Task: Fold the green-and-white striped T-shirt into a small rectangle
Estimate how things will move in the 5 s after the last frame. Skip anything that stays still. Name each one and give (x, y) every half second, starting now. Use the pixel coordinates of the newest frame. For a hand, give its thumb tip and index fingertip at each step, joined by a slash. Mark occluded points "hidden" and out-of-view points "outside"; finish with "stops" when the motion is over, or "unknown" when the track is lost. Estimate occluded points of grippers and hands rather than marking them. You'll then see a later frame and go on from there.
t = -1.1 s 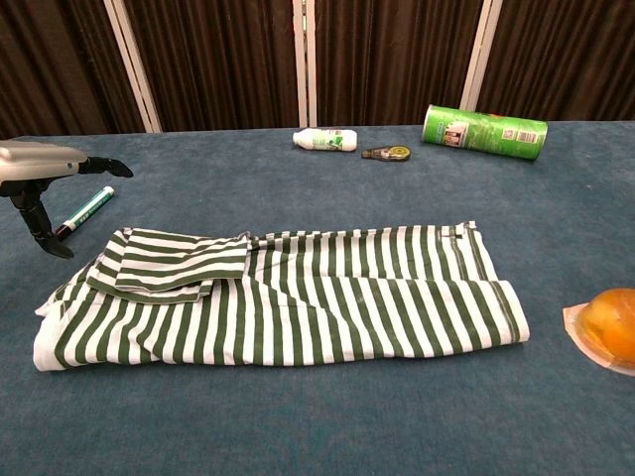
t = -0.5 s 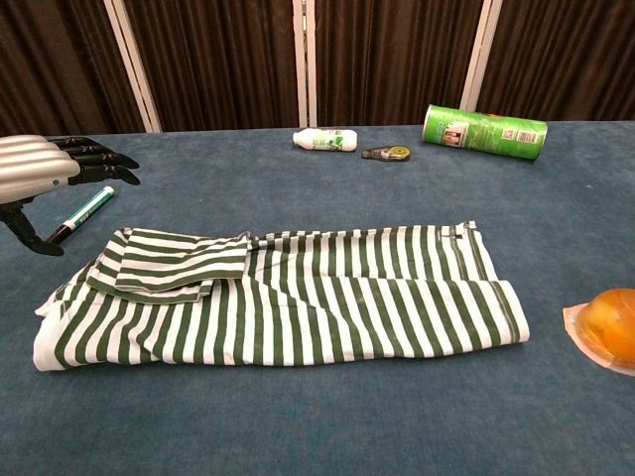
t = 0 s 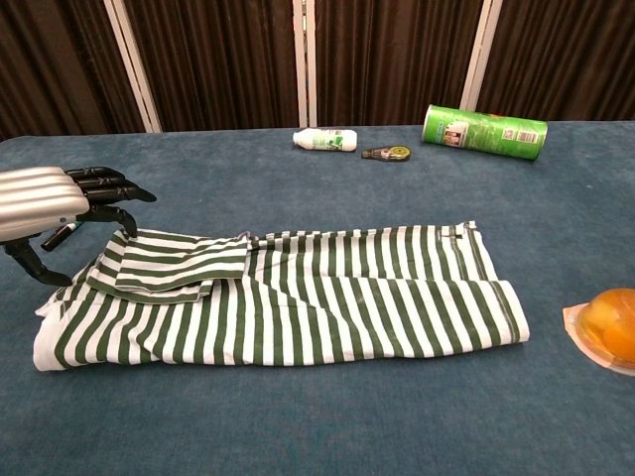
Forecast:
green-and-white striped T-shirt: (288, 299) (288, 299) (288, 299) (288, 299) (288, 299) (289, 299) (290, 299) (289, 299) (276, 299) (215, 297) (136, 297)
five-fingered robot hand: (70, 283)/(134, 235) (77, 286)/(142, 242) (72, 287)/(140, 243) (77, 287)/(144, 249) (83, 281)/(150, 248) (93, 276)/(149, 251) (102, 274)/(139, 261) (105, 270)/(131, 263) (85, 268)/(112, 261) (30, 261)/(52, 253) (0, 256)/(0, 248)

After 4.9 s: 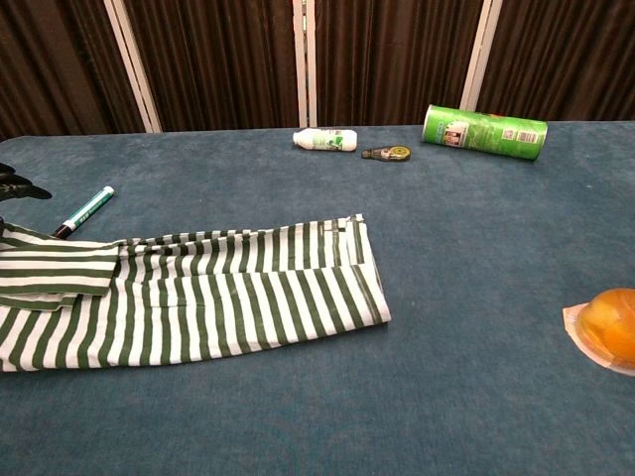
green-and-white striped T-shirt: (151, 297) (75, 297) (81, 298) (134, 284) (162, 279) (175, 280) (183, 283) (188, 283) stops
five-fingered robot hand: (0, 256)/(0, 248) outside (0, 234)/(0, 224) (82, 211)/(99, 202) (171, 202)/(185, 195) (218, 215)/(231, 208) (243, 227)/(256, 221) (260, 235)/(286, 193) (259, 217)/(297, 112) (242, 175)/(270, 56) outside

